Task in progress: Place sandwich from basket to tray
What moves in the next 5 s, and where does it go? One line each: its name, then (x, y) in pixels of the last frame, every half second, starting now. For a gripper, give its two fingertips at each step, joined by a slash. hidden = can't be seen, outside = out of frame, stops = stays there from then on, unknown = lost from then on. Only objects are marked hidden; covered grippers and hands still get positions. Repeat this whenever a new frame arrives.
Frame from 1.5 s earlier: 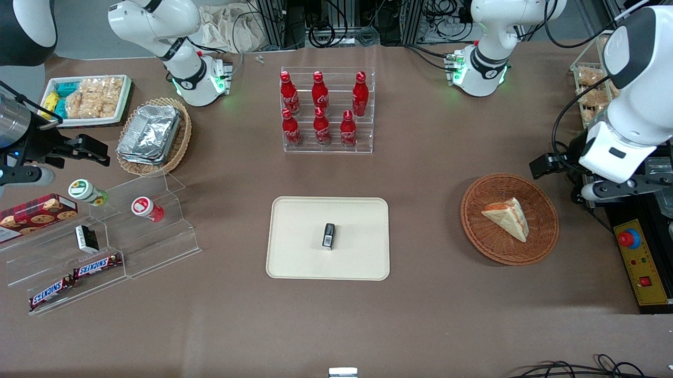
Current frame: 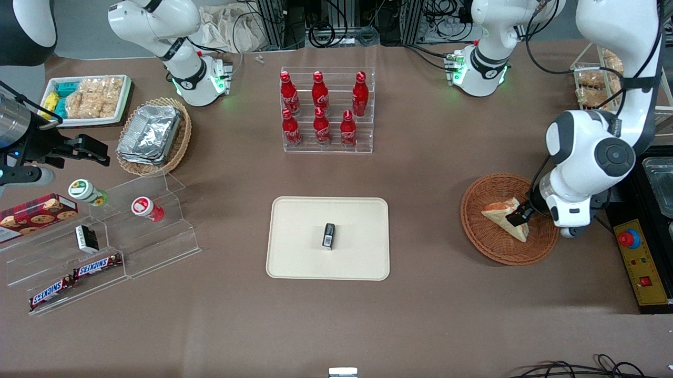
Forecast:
triangular sandwich: (508, 217) (508, 217) (509, 218) (519, 217) (522, 201) (463, 203) (397, 236) (373, 242) stops
gripper: (515, 223)/(532, 201) (506, 226)/(521, 204) (506, 222)/(514, 210) (517, 217)/(523, 210) (548, 190)/(554, 187) (462, 190)/(470, 190) (396, 225)/(401, 225) (378, 235)/(384, 235) (368, 235)/(376, 235) (390, 246)/(422, 245) (476, 226)/(514, 218)

